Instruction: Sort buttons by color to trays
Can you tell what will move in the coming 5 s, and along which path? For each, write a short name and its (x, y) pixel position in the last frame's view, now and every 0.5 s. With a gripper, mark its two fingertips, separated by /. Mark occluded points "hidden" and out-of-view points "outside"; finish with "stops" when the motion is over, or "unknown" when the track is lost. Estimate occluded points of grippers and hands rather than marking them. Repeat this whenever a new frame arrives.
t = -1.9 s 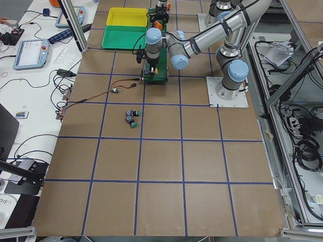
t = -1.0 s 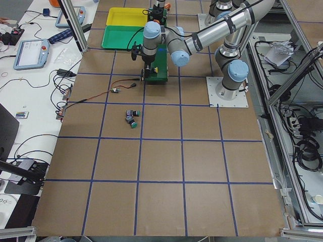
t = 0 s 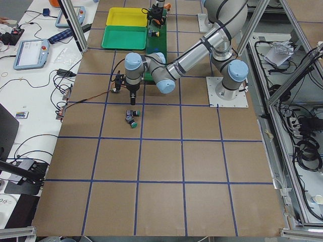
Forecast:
green push button: (133, 113) (133, 113) (133, 112) (134, 112) (134, 114) (133, 114) (137, 101) (140, 87) (144, 79) (149, 75) (154, 71)
yellow push button: (154, 34) (154, 32) (154, 30) (154, 29) (154, 28) (154, 27) (146, 18) (139, 9) (135, 9) (134, 14) (133, 19)
orange cylinder: (157, 20) (157, 19) (157, 17) (157, 16) (157, 14) (157, 13) (157, 11) (157, 9) (157, 8) (158, 6) (158, 5)
robot's left gripper: (133, 104)/(133, 92) (130, 113)/(132, 101) (132, 117)/(133, 107) (134, 116)/(135, 109) (133, 117)/(135, 107) (132, 117)/(134, 106) (132, 113)/(133, 109) (136, 96)/(136, 91) (147, 79)/(148, 75) (153, 73)/(154, 69) (154, 75)/(155, 68)
robot's right gripper: (160, 29)/(150, 25) (156, 27)/(147, 21) (153, 26)/(147, 19) (154, 29)/(151, 23) (156, 33)/(153, 27) (154, 32)/(153, 29) (146, 23)/(145, 20) (138, 12)/(137, 9) (136, 8)/(134, 5) (139, 9)/(135, 4) (146, 11)/(142, 7)

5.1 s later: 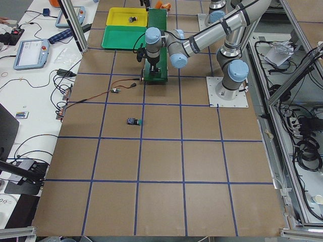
green push button: (154, 70) (155, 68) hidden hidden hidden (156, 60) hidden hidden hidden hidden (156, 51)
green push button: (135, 122) (135, 122) (135, 122) (135, 122) (135, 122) (135, 121) (138, 104) (142, 86) (146, 80) (150, 76) (154, 71)
yellow push button: hidden (153, 44) (153, 43) (153, 41) (153, 40) (153, 38) (153, 37) (153, 35) hidden hidden hidden
orange cylinder: (158, 5) (154, 3) (150, 2) (148, 1) (147, 1) stops
robot's left gripper: (153, 75)/(154, 67) (143, 75)/(143, 63) (135, 93)/(136, 81) (130, 114)/(134, 102) (128, 124)/(133, 112) (131, 127)/(134, 119) (132, 116)/(134, 111) (139, 90)/(140, 85) (149, 78)/(149, 73) (152, 76)/(152, 71) (150, 75)/(152, 64)
robot's right gripper: (147, 12)/(142, 7) (149, 12)/(145, 7) (150, 11)/(146, 6) (150, 10)/(148, 5) (151, 12)/(150, 6) (153, 14)/(152, 9) stops

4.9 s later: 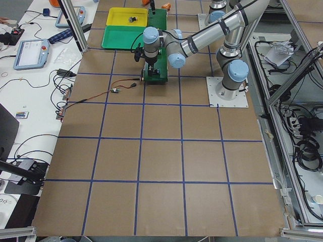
green push button: (156, 51) (156, 50) (156, 48) (156, 46) (156, 45) (156, 43) (156, 41) (156, 40) (156, 38) (156, 36) (156, 35)
green push button: (154, 72) (154, 70) (155, 67) (155, 65) (155, 63) (155, 61) (155, 59) (155, 57) (155, 55) (155, 53) (155, 52)
robot's left gripper: (151, 76)/(152, 66) (151, 67)/(153, 57) (164, 57)/(163, 47) (169, 49)/(167, 38) (164, 48)/(163, 37) stops

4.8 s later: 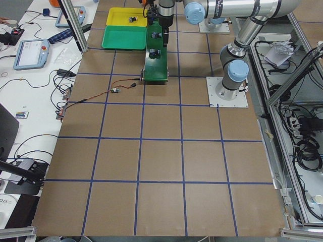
green push button: (156, 35) (156, 34) (156, 32) (157, 30) (157, 29) (157, 27) (157, 25) (157, 24) (157, 23) hidden hidden
green push button: (155, 52) (155, 51) (155, 49) (155, 47) (155, 45) (155, 43) (155, 41) (155, 39) (156, 37) (156, 36) (156, 34)
yellow push button: hidden hidden hidden (134, 15) (127, 18) (120, 21) stops
robot's right gripper: (155, 19)/(154, 14) (154, 19)/(153, 17) (145, 19)/(144, 17) (134, 14)/(133, 11) (129, 6)/(127, 3) (132, 6)/(128, 0) (137, 8)/(134, 2) (148, 13)/(146, 8) (151, 16)/(150, 12) (153, 17)/(152, 13) (154, 18)/(153, 14)

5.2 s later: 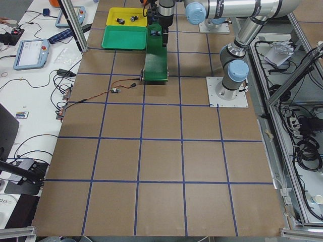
green push button: hidden hidden hidden (146, 17) (141, 22) (137, 28) (134, 32) stops
green push button: (156, 33) (156, 31) (156, 30) (156, 28) (156, 26) (156, 25) (156, 23) (156, 22) hidden hidden hidden
robot's right gripper: (156, 20)/(155, 15) (157, 20)/(156, 17) (156, 19)/(156, 17) (145, 19)/(145, 17) (137, 19)/(136, 16) (139, 19)/(137, 14) (145, 18)/(143, 12) (151, 18)/(149, 13) (152, 18)/(151, 14) (155, 20)/(154, 16) (156, 20)/(155, 17)

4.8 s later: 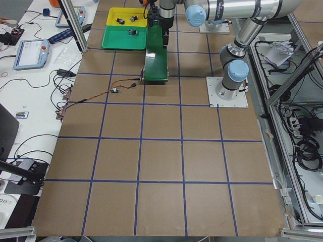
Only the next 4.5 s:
green push button: hidden hidden hidden hidden (146, 18) (143, 23) (140, 28) (139, 31) stops
robot's right gripper: (156, 20)/(155, 16) (157, 21)/(156, 17) (157, 21)/(156, 19) (153, 20)/(153, 18) (142, 19)/(141, 18) (136, 19)/(135, 17) (137, 19)/(135, 16) (139, 17)/(138, 14) (144, 14)/(142, 10) (144, 10)/(142, 6)

